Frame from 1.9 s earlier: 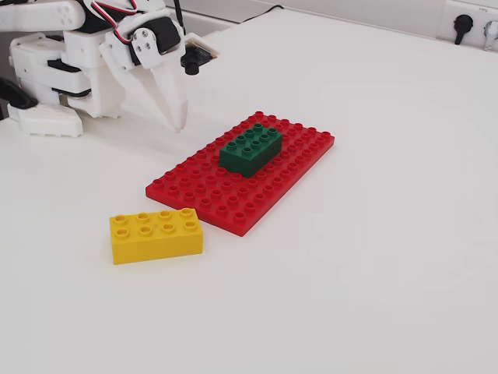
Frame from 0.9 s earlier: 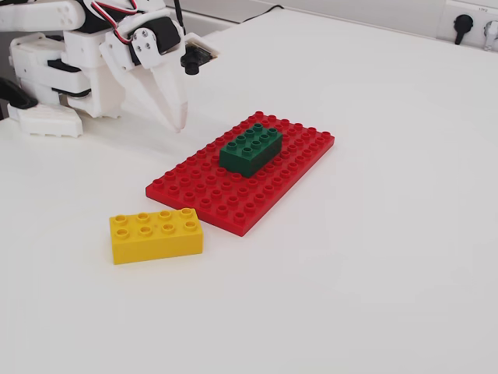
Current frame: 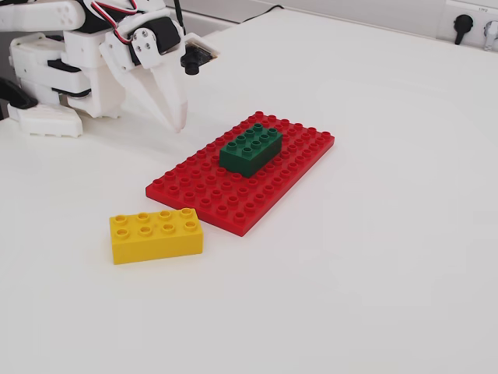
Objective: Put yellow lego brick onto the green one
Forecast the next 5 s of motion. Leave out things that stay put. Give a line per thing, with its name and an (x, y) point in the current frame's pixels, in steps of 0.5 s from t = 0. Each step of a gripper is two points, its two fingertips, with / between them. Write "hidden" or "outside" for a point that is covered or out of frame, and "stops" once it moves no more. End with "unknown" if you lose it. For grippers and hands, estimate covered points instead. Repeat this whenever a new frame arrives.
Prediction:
yellow lego brick: (156, 236) (156, 236) (156, 236) (156, 236) (156, 236) (156, 236) (156, 236) (157, 236) (154, 231) (173, 195) (208, 139)
white robot gripper: (177, 132)/(182, 129) (177, 127)/(183, 122) outside (107, 76)/(109, 82) (113, 134)/(115, 151) (128, 187)/(130, 214) (140, 208)/(142, 242) (134, 222)/(136, 261) (131, 227)/(134, 263) (148, 193)/(159, 223) (181, 138)/(206, 162)

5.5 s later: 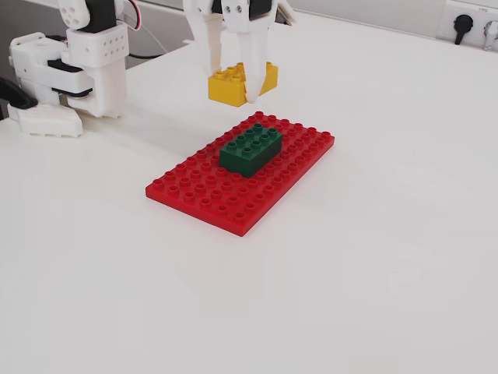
yellow lego brick: (243, 83) (244, 102) (245, 121) (250, 117) (246, 123) (249, 125) (248, 128) stops
white robot gripper: (214, 83)/(252, 102) (216, 102)/(253, 122) (219, 121)/(254, 142) (223, 119)/(261, 139) (219, 123)/(256, 144) (222, 127)/(259, 146) (220, 129)/(258, 150) (222, 133)/(259, 151) (223, 135)/(261, 152) (221, 142)/(261, 159) (220, 147)/(268, 164)

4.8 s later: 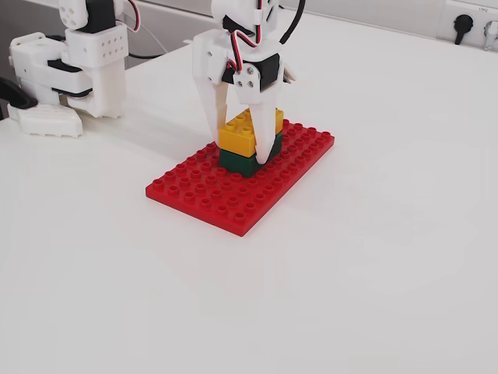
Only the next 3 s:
white robot gripper: (220, 146)/(261, 164) (219, 147)/(277, 165) (217, 93)/(296, 108) (194, 50)/(228, 51) (182, 54)/(190, 48) (180, 86)/(187, 81) (177, 118)/(183, 114)

